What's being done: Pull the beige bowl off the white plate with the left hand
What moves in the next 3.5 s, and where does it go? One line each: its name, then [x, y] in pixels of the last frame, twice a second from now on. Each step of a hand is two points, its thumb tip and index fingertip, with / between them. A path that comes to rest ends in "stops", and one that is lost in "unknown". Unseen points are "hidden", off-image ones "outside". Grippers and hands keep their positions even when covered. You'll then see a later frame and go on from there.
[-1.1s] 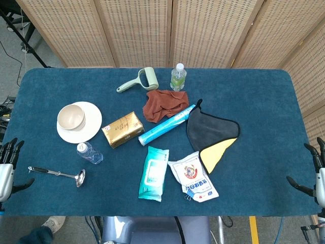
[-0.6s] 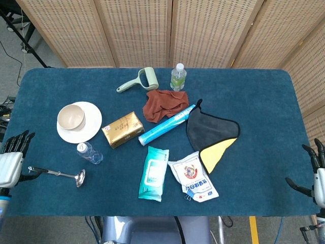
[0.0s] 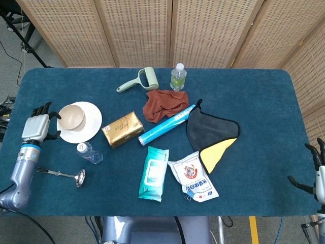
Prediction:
beige bowl: [71, 117] [71, 117] [71, 117] [71, 116] [70, 113] [51, 112] [54, 140] [71, 151]
left hand: [60, 132]/[61, 118] [67, 131]/[68, 122] [71, 131]/[71, 125] [71, 129]/[71, 125] [68, 126]/[68, 123] [49, 128]/[49, 125] [49, 155]/[49, 152] [64, 165]/[65, 162]

